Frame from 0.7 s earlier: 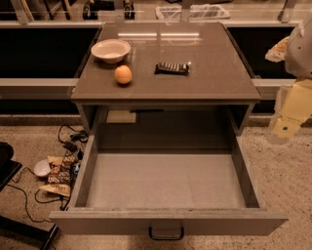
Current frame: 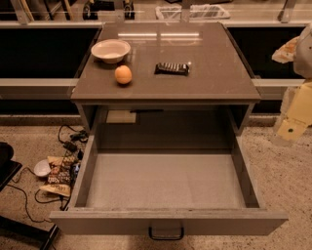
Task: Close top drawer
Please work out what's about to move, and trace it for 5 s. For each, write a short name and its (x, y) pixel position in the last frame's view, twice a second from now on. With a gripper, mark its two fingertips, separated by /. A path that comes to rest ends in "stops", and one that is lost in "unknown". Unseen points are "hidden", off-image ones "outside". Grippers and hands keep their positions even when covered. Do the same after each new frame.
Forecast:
gray top drawer with black handle: (166, 171) (166, 171) (166, 171) (166, 171) (166, 171) (166, 171) (166, 171) (166, 169) (166, 164) (165, 158) (165, 150)
robot gripper with tan fingers: (273, 58)/(279, 143) (275, 101)/(270, 154) (261, 156)/(258, 181) (247, 196)/(249, 204) outside outside outside (219, 236)/(215, 245) (202, 225)/(200, 235) (189, 212)/(187, 220) (180, 199)/(177, 206)

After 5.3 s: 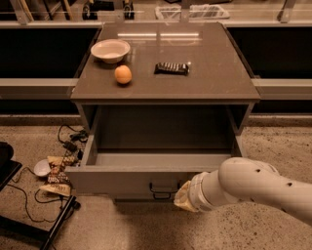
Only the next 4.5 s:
gray top drawer with black handle: (165, 146) (165, 142) (165, 138) (165, 133) (165, 127) (164, 121) stops
robot gripper with tan fingers: (177, 195)/(175, 202) (169, 190)/(167, 197) (164, 185)/(162, 192) (165, 174)/(163, 181) (167, 161)/(165, 167) (169, 151)/(168, 156) (169, 152)/(168, 158) (175, 158)/(174, 164) (193, 168)/(192, 177) (234, 155)/(235, 164)

